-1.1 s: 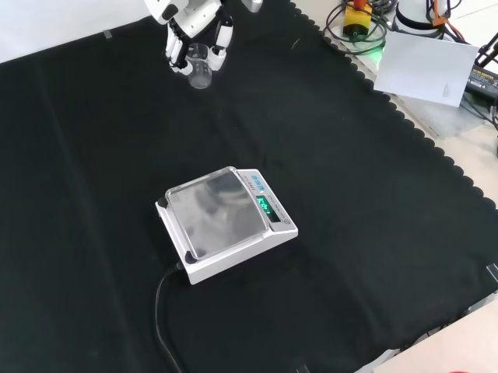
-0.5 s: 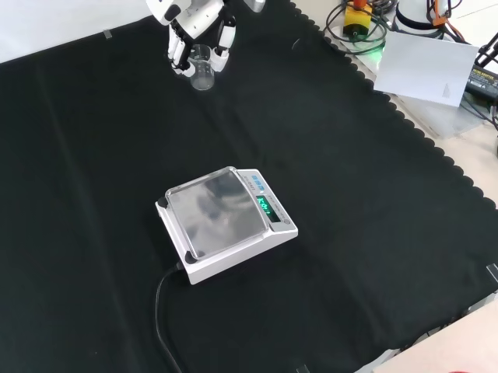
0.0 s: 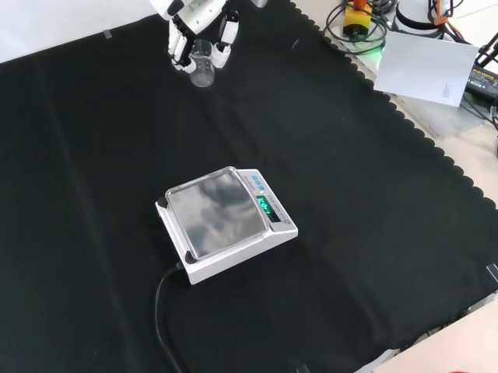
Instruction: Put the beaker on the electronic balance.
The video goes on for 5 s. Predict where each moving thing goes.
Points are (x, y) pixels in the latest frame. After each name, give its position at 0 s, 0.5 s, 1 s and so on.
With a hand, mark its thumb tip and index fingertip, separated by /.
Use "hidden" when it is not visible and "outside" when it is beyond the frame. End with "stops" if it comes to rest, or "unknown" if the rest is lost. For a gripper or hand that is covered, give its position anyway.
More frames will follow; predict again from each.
clear glass beaker: (202, 64) (199, 62) (201, 81) (206, 121) (213, 149) (230, 175) (232, 188) (223, 191) (218, 193) stops
white five-fingered robot hand: (216, 62)/(192, 68) (215, 61)/(191, 66) (218, 80)/(195, 86) (222, 117)/(200, 129) (228, 144)/(207, 157) (246, 168)/(223, 187) (247, 181)/(224, 199) (238, 185)/(213, 201) (232, 188)/(207, 202) (232, 188)/(206, 203) (235, 188)/(202, 204)

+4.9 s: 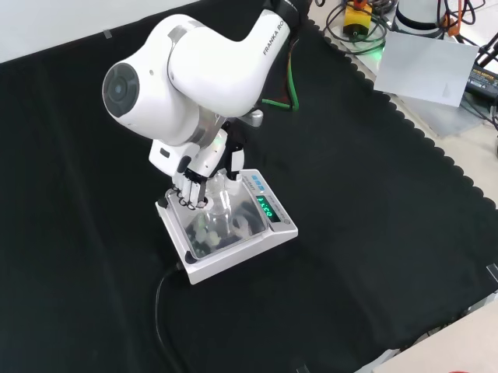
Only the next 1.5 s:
white five-fingered robot hand: (232, 189)/(205, 204) (242, 186)/(192, 204) (252, 184)/(179, 205) (247, 142)/(213, 153)

